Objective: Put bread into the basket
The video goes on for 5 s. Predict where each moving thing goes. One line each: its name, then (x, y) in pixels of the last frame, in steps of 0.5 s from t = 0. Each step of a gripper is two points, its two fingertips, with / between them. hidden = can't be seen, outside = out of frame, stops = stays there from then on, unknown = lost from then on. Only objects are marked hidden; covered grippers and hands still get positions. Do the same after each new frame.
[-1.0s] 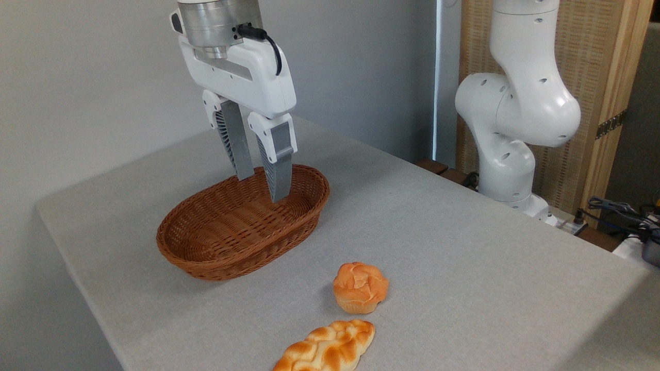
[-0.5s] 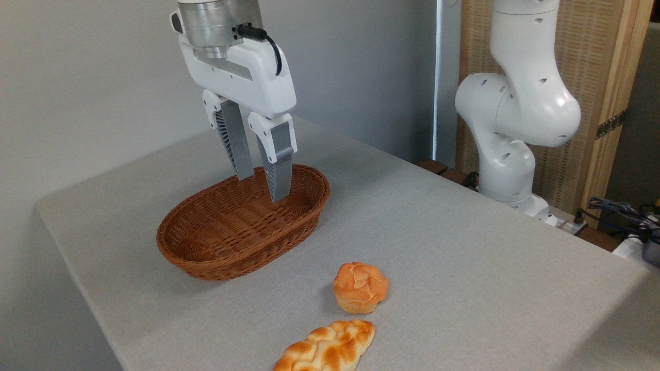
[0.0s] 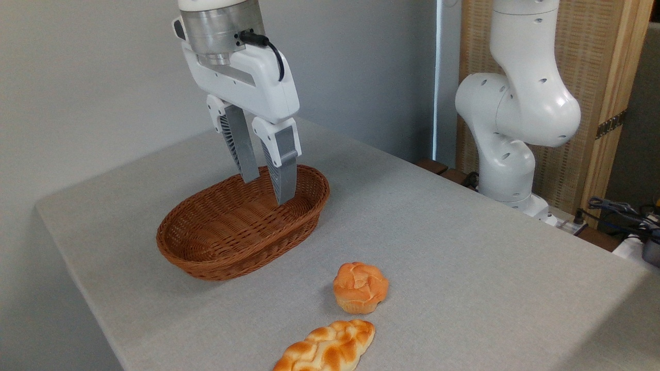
round orange bread roll: (360, 288) (360, 288) (360, 288) (360, 287) (357, 286) (350, 284) (343, 281) (252, 210) (204, 229) (206, 233) (221, 234)
white gripper with gray fingers: (251, 180)/(286, 202) (295, 201)/(330, 225) (344, 244)/(384, 271) (348, 262)/(386, 289) (347, 269)/(384, 295) (343, 268)/(373, 288) (339, 267)/(363, 282) (247, 196)/(269, 211) (200, 215)/(222, 232) (202, 221)/(223, 237) (197, 216)/(226, 240)

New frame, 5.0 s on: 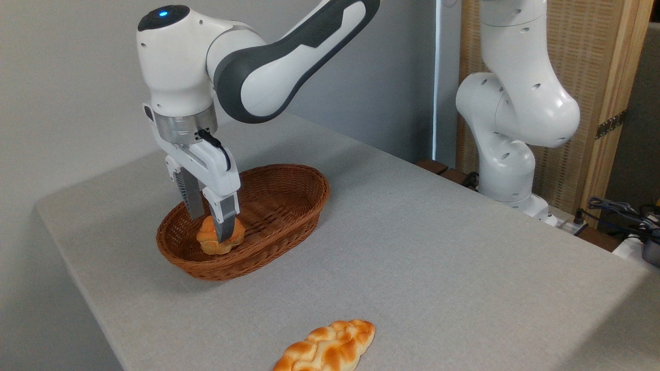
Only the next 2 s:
white gripper with gray fingers: (197, 216)/(226, 240) (208, 205)/(235, 229) (241, 173)/(274, 197) (247, 167)/(281, 191) (247, 167)/(280, 192)

